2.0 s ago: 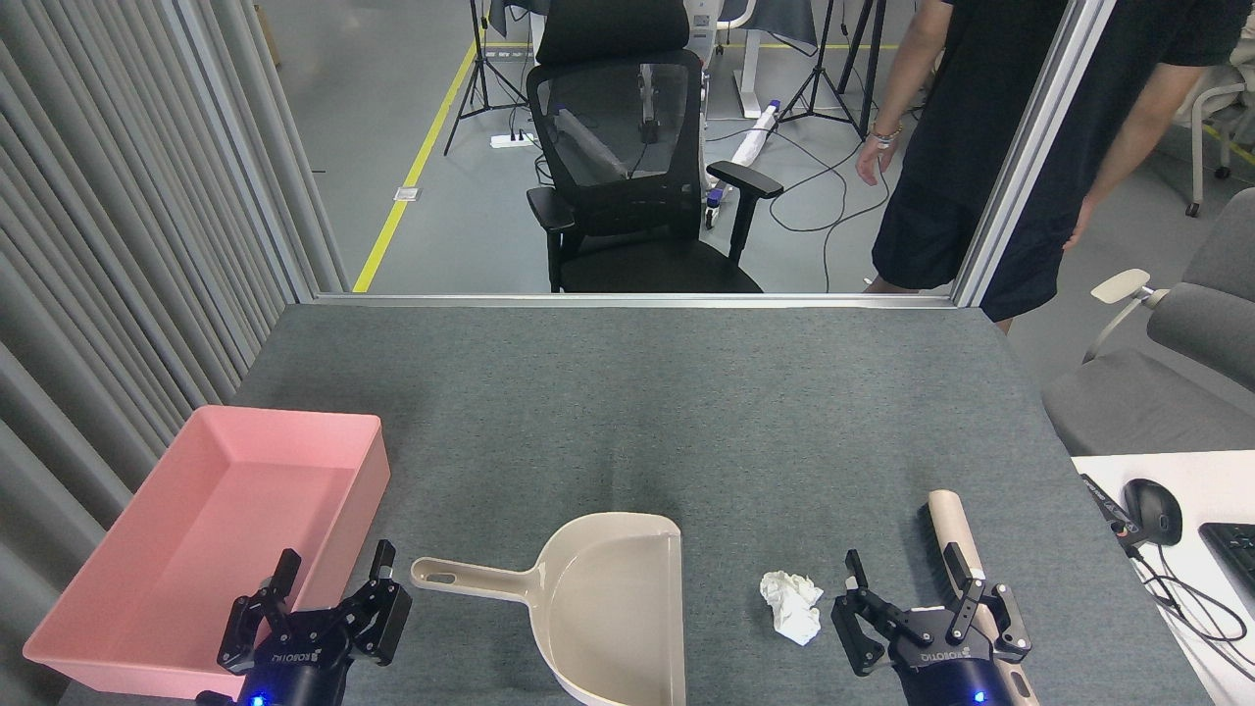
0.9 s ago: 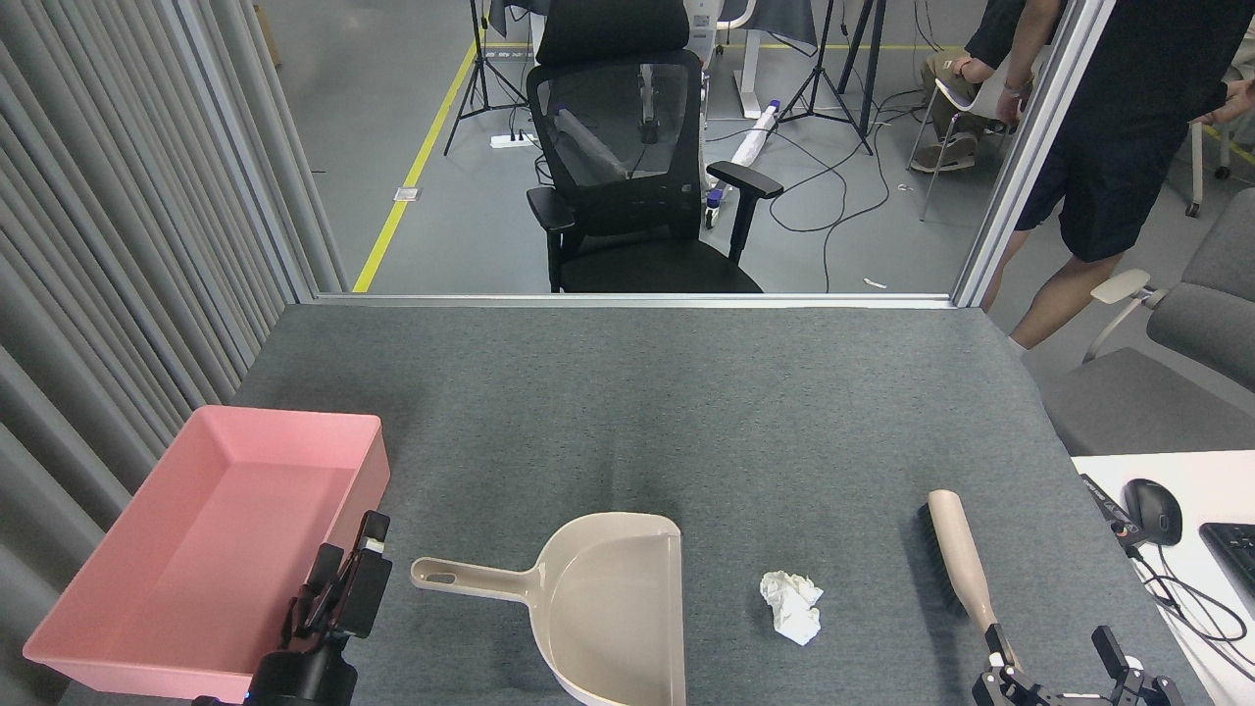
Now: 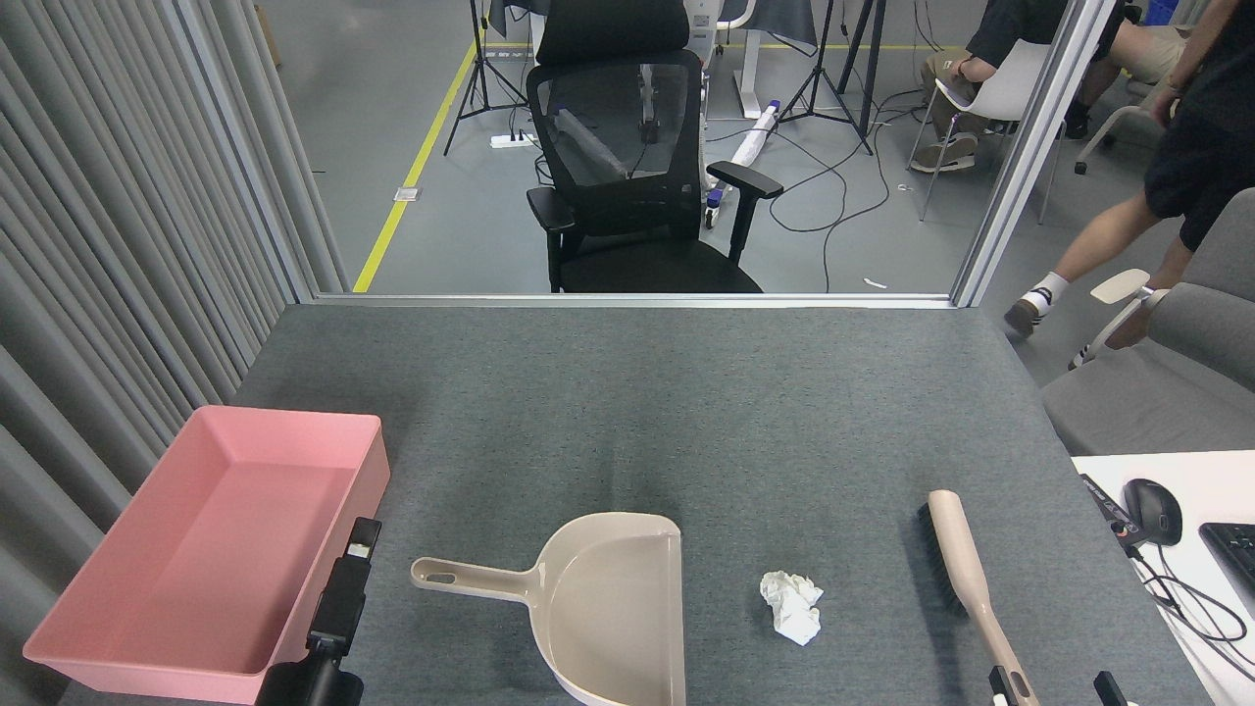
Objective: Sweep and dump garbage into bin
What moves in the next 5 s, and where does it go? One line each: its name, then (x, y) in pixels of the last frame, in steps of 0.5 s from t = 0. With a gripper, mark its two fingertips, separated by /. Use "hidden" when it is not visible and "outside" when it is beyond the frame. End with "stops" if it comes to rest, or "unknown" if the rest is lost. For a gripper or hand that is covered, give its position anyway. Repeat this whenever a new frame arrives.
robot's left gripper: (359, 562)/(367, 524) (370, 600)/(380, 561) (396, 627)/(406, 586) (400, 632)/(411, 592) (401, 633)/(411, 593) (401, 631)/(411, 591) (401, 630)/(410, 590) (401, 626)/(411, 587) (400, 616)/(409, 579) stops
robot's right gripper: (1111, 679)/(1008, 673) (1113, 684)/(1010, 677) (1107, 693)/(1008, 685) (1091, 687)/(996, 679) (1082, 677)/(988, 670) (1070, 670)/(979, 664) (1060, 672)/(974, 666) (1069, 660)/(984, 656) (1066, 660)/(987, 657) (1060, 658)/(990, 656) (1047, 655)/(997, 654)

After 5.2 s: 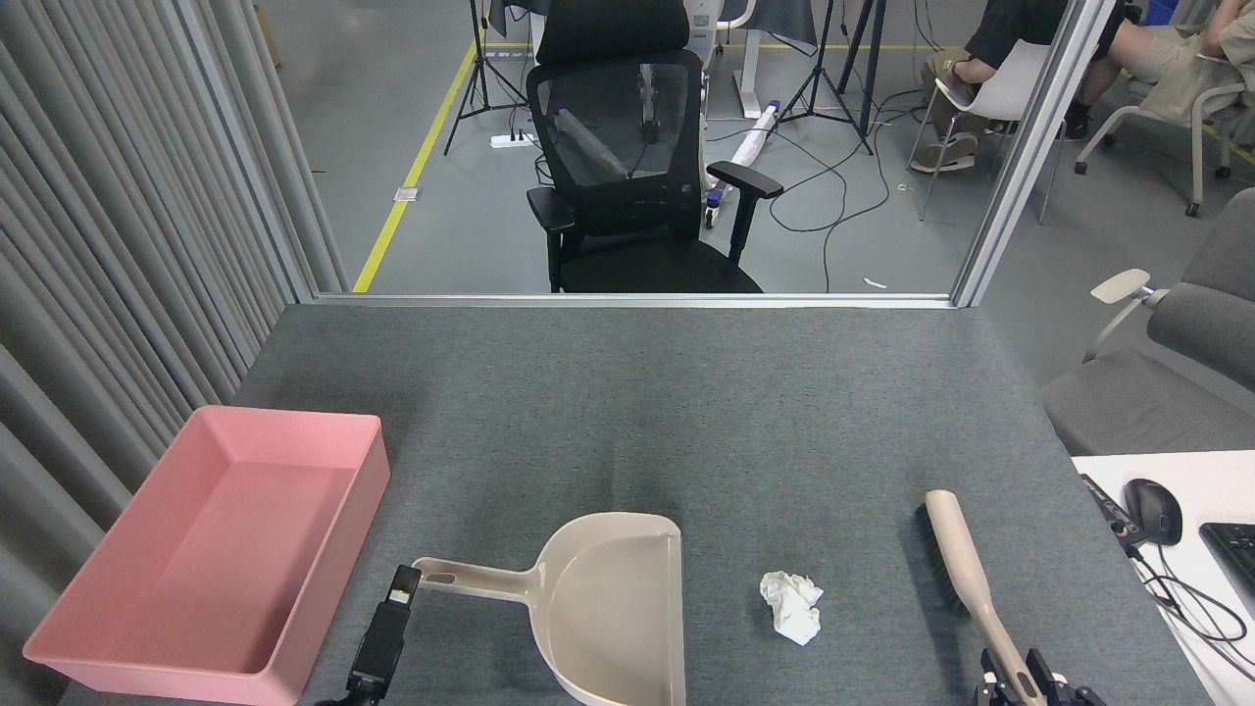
beige hand brush: (973, 590) (971, 589) (969, 587) (964, 583) (960, 577) (961, 575) (959, 574) (948, 583) (922, 606) (830, 603) (702, 587)
crumpled white paper ball: (790, 592) (790, 592) (790, 592) (790, 592) (790, 592) (790, 592) (790, 592) (790, 592) (790, 592) (733, 597) (642, 605)
crumpled white paper ball: (794, 618) (794, 618) (794, 618) (794, 618) (794, 618) (794, 618) (794, 618) (794, 618) (794, 618) (753, 631) (690, 652)
robot's left gripper: (398, 607)/(407, 570) (398, 606)/(407, 570) (403, 601)/(412, 565) (425, 621)/(436, 583) (452, 616)/(464, 576) (482, 581)/(493, 549) (496, 569)/(501, 554) (498, 569)/(499, 565) stops
robot's right gripper: (1045, 655)/(996, 654) (1026, 653)/(1001, 653) (1021, 653)/(1003, 653) (1018, 649)/(1001, 649) (1014, 645)/(997, 645) (1015, 646)/(998, 646) (1014, 646)/(997, 646) (1002, 651)/(986, 651) (985, 695)/(970, 695) (915, 699)/(902, 701) (750, 671)/(737, 673)

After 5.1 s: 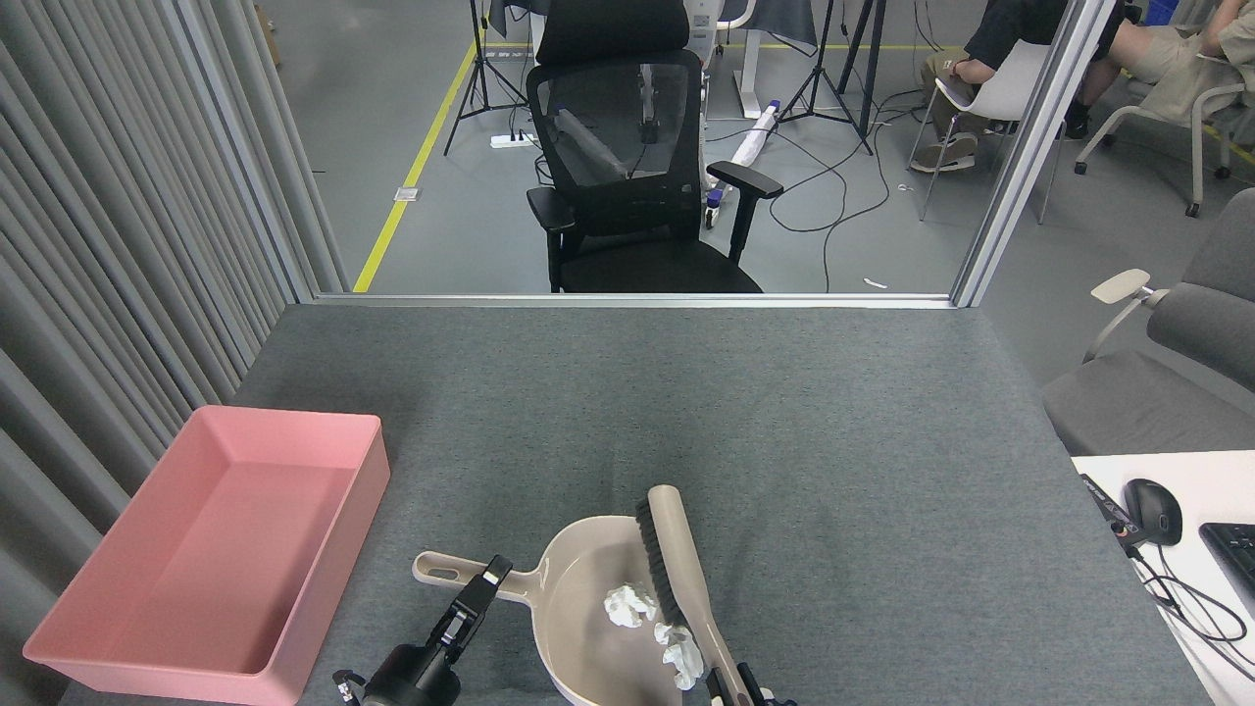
beige dustpan: (592, 606) (594, 606) (596, 608) (595, 608) (585, 601) (578, 591) (573, 560) (521, 491) (309, 424) (163, 463) (79, 497)
beige hand brush: (684, 584) (739, 561) (793, 634) (693, 611) (725, 577) (810, 583) (835, 597) stops
crumpled white paper ball: (630, 606) (604, 610) (604, 610) (603, 606) (595, 592) (590, 579) (584, 549) (531, 480) (321, 414) (180, 451) (93, 485)
crumpled white paper ball: (680, 655) (716, 639) (716, 639) (635, 643) (571, 636) (565, 624) (560, 595) (508, 529) (292, 463) (148, 504) (59, 542)
robot's left gripper: (503, 570)/(504, 567) (506, 571)/(508, 568) (508, 573)/(510, 569) (507, 571)/(509, 568) (490, 568)/(490, 564) (485, 568)/(485, 564) (483, 543)/(483, 539) (431, 475)/(430, 471) (184, 430)/(182, 425) outside outside
robot's right gripper: (732, 665)/(719, 667) (790, 653)/(776, 655) outside (710, 704)/(699, 704) (732, 661)/(720, 661) (870, 670)/(853, 671) (884, 680)/(867, 681) (883, 682)/(866, 683) (878, 681)/(860, 683) stops

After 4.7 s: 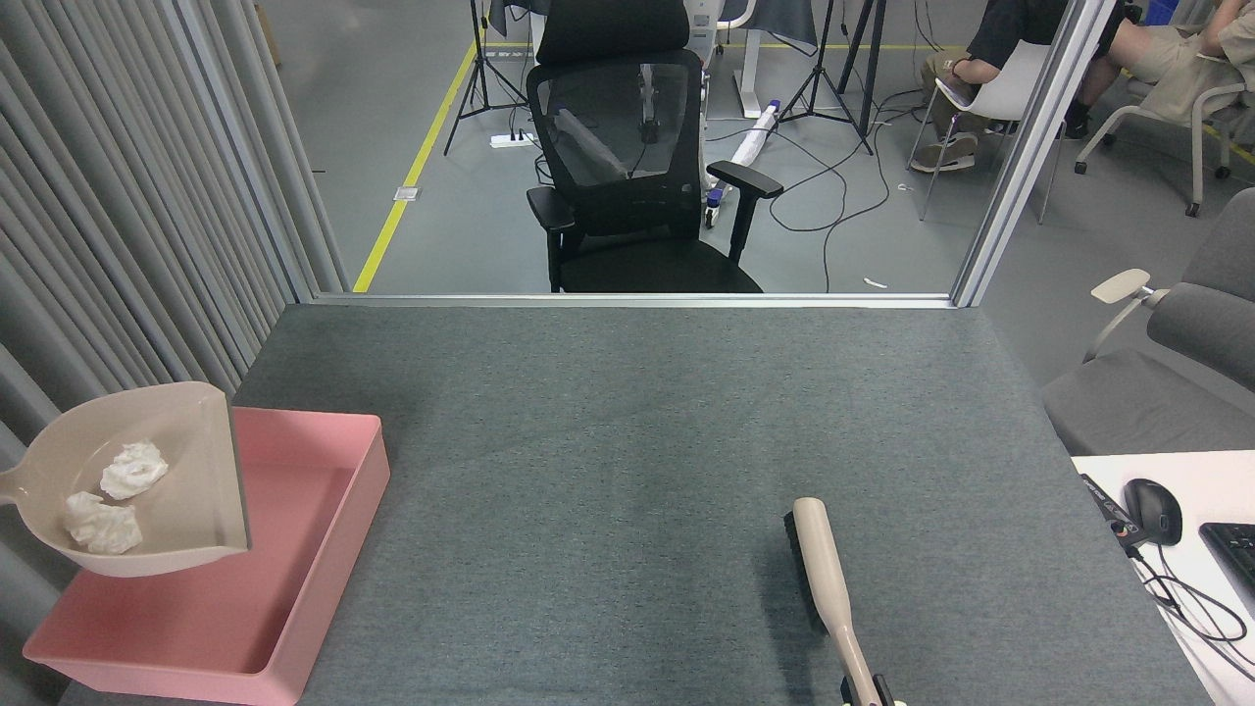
beige dustpan: (116, 481) (57, 506) (81, 507) (96, 503) (97, 459) (211, 397) (441, 484) (554, 570) (578, 582) stops
beige hand brush: (829, 594) (829, 590) (829, 589) (829, 588) (829, 588) (838, 585) (855, 581) (858, 584) (853, 590) (846, 601) (843, 610)
crumpled white paper ball: (133, 469) (69, 494) (109, 496) (216, 537) (294, 553) (310, 541) stops
crumpled white paper ball: (100, 524) (36, 553) (63, 552) (168, 569) (238, 587) stops
robot's left gripper: outside outside outside outside outside (67, 339)/(66, 335) (352, 462)/(353, 459) (478, 534)/(479, 531) (490, 536)/(492, 530) (464, 562)/(485, 523) (421, 579)/(446, 540)
robot's right gripper: (877, 677)/(856, 678) (877, 672)/(855, 674) (877, 673)/(855, 675) (876, 674)/(855, 675) (876, 674)/(855, 675) (881, 668)/(858, 669) (914, 665)/(889, 666) (911, 672)/(882, 672) (907, 672)/(879, 673) (920, 685)/(870, 687) (956, 692)/(865, 693)

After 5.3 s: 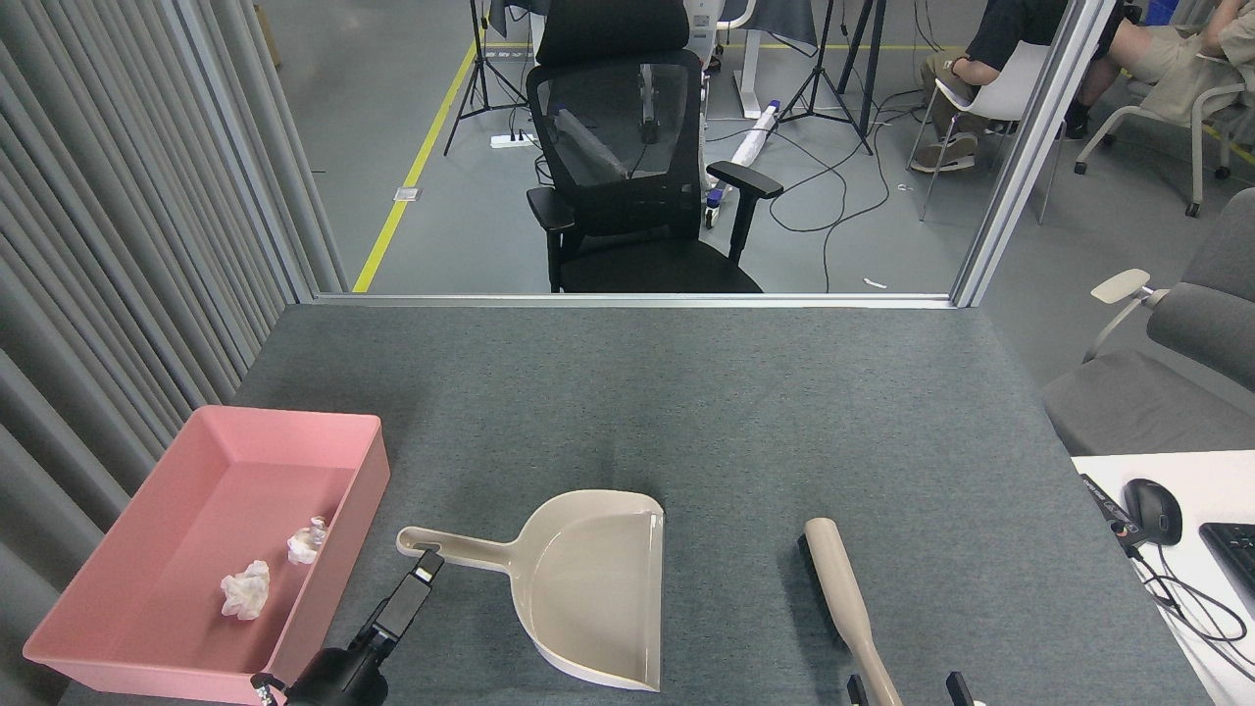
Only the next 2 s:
robot's left gripper: (405, 597)/(433, 559) (377, 605)/(413, 579) (313, 545)/(392, 544) (297, 538)/(381, 534) (288, 530)/(375, 530)
robot's right gripper: (956, 675)/(863, 676) (974, 622)/(879, 622) (951, 544)/(859, 544) (927, 539)/(837, 539) (914, 527)/(824, 526)

